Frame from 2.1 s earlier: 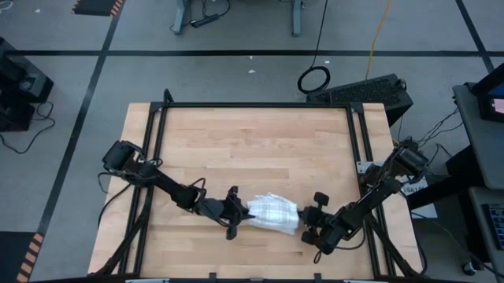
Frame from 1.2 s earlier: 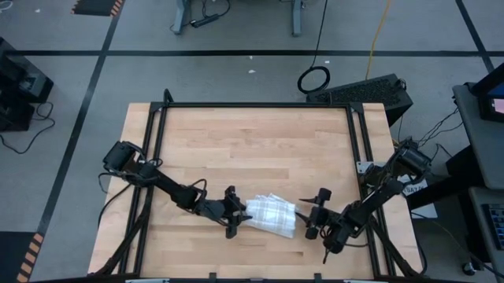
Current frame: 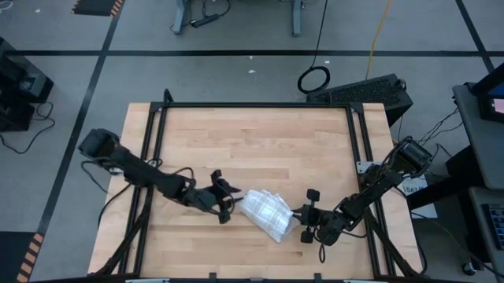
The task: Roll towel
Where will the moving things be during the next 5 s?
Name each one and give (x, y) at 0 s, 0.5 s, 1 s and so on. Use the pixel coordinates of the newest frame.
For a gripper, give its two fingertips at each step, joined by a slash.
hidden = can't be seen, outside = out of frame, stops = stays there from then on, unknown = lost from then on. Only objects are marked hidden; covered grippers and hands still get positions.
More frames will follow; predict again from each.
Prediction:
white plaid towel: (269, 215) (271, 213) (277, 208) (283, 204) (287, 203) (287, 202) (287, 202) (287, 201) (285, 198) (280, 197) (280, 197)
robot's left gripper: (242, 191)/(244, 199) (257, 231)/(257, 239) (273, 219)/(273, 227) (274, 212)/(276, 219) (276, 209)/(278, 216) (257, 199)/(259, 206) (277, 206)/(279, 224) (281, 207)/(285, 224) (281, 206)/(282, 207) (278, 209)/(278, 210) (275, 213)/(275, 213)
robot's right gripper: (288, 213)/(289, 212) (287, 213)/(287, 212) (289, 214)/(289, 214) (294, 216)/(294, 215) (291, 218)/(292, 217) (290, 216)/(291, 214) (297, 226)/(301, 216) (299, 227)/(300, 224) (295, 221)/(295, 221) stops

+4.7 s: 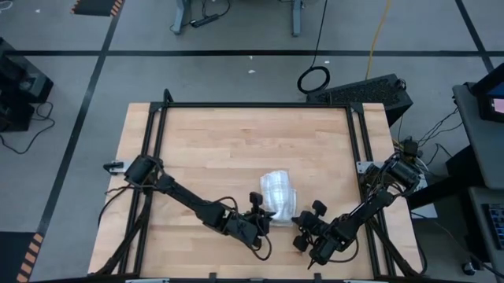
white plaid towel: (279, 198) (280, 197) (280, 194) (280, 194) (277, 192) (269, 200) (268, 212) (265, 217) stops
robot's left gripper: (276, 214)/(276, 215) (274, 210)/(274, 210) (274, 207)/(275, 214) (260, 165)/(264, 178) (266, 165)/(267, 176) (253, 194)/(254, 195) (251, 205)/(252, 206) (246, 212)/(246, 217) (227, 213)/(228, 232) (234, 221)/(231, 235) (247, 214)/(242, 227)
robot's right gripper: (294, 219)/(294, 219) (294, 219)/(294, 219) (293, 218)/(295, 214) (283, 217)/(289, 208) (285, 207)/(286, 206) (284, 204)/(284, 203) (287, 218)/(288, 213) (290, 249)/(291, 238) (274, 258)/(276, 241) (277, 258)/(279, 240) (267, 243)/(270, 227)

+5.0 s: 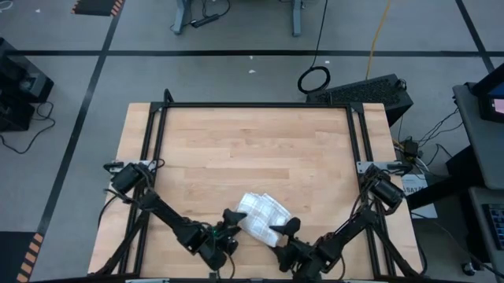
white plaid towel: (263, 218) (267, 214) (264, 223) (265, 231) (268, 235) (269, 235) (272, 233) (261, 229) (258, 238) (262, 240) (265, 235)
robot's left gripper: (247, 214)/(242, 227) (248, 212)/(246, 216) (243, 230)/(243, 231) (249, 242)/(248, 243) (243, 227)/(238, 240) (247, 239)/(241, 254) (256, 229)/(253, 236) (235, 230)/(235, 231) (241, 239)/(241, 240) (243, 240)/(243, 241) (246, 235)/(246, 236)
robot's right gripper: (267, 243)/(270, 227) (271, 235)/(271, 231) (276, 232)/(277, 231) (276, 251)/(276, 250) (280, 249)/(280, 248) (279, 249)/(280, 248) (279, 249)/(279, 248) (271, 240)/(271, 239) (271, 252)/(271, 251) (273, 257)/(273, 256) (281, 263)/(283, 247)

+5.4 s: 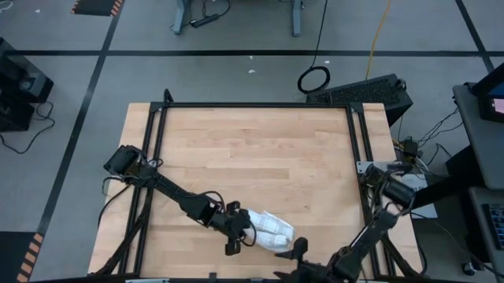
white plaid towel: (267, 230) (268, 229) (269, 228) (267, 227) (264, 228) (264, 230) (267, 232) (268, 228) (266, 226) (258, 228) (256, 233)
robot's left gripper: (248, 233)/(248, 234) (249, 233)/(249, 234) (252, 232)/(252, 236) (247, 224)/(246, 235) (249, 226)/(248, 243) (254, 238)/(254, 240) (255, 237)/(254, 238) (257, 233)/(257, 234) (257, 233)/(256, 236) (237, 221)/(235, 229) (232, 231)/(230, 240)
robot's right gripper: (275, 273)/(276, 255) (274, 246)/(277, 235) (277, 234)/(277, 233) (277, 236)/(277, 235) (273, 235)/(274, 235) (277, 242)/(277, 242) (283, 250)/(283, 242) (281, 250)/(283, 236) (280, 234)/(280, 233) (276, 235)/(276, 235) (273, 242)/(273, 241)

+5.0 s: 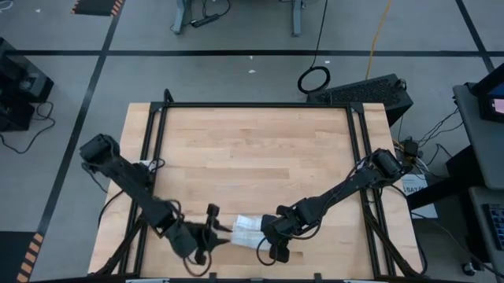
white plaid towel: (256, 233) (253, 234) (251, 235) (254, 234) (258, 232) (259, 226) (259, 225) (257, 223) stops
robot's left gripper: (232, 231)/(230, 240) (243, 230)/(241, 239) (237, 237)/(234, 245) (243, 228)/(242, 236) (248, 225)/(247, 229) (251, 217)/(251, 219) (251, 219)/(251, 221) (247, 219)/(246, 221) (245, 212)/(244, 214) stops
robot's right gripper: (273, 242)/(273, 241) (270, 243)/(270, 243) (266, 238)/(266, 238) (262, 240)/(263, 240) (264, 241)/(265, 237) (270, 223)/(271, 215) (255, 223)/(255, 222) stops

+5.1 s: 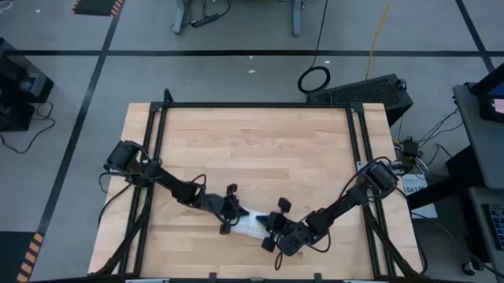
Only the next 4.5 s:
robot's left gripper: (248, 214)/(248, 215) (247, 217)/(247, 218) (248, 216)/(248, 216) (245, 221)/(245, 221) (239, 212)/(239, 213) (239, 211)/(239, 212) (237, 216)/(237, 217) (235, 205)/(234, 205) (225, 191)/(225, 191) (222, 186)/(222, 186)
robot's right gripper: (257, 217)/(257, 217) (257, 218)/(257, 218) (255, 220)/(255, 220) (255, 221)/(255, 221) (258, 220)/(258, 220) (257, 220)/(257, 220) (262, 218)/(262, 218) (281, 212)/(281, 212) (302, 205)/(302, 205) (306, 198)/(306, 198)

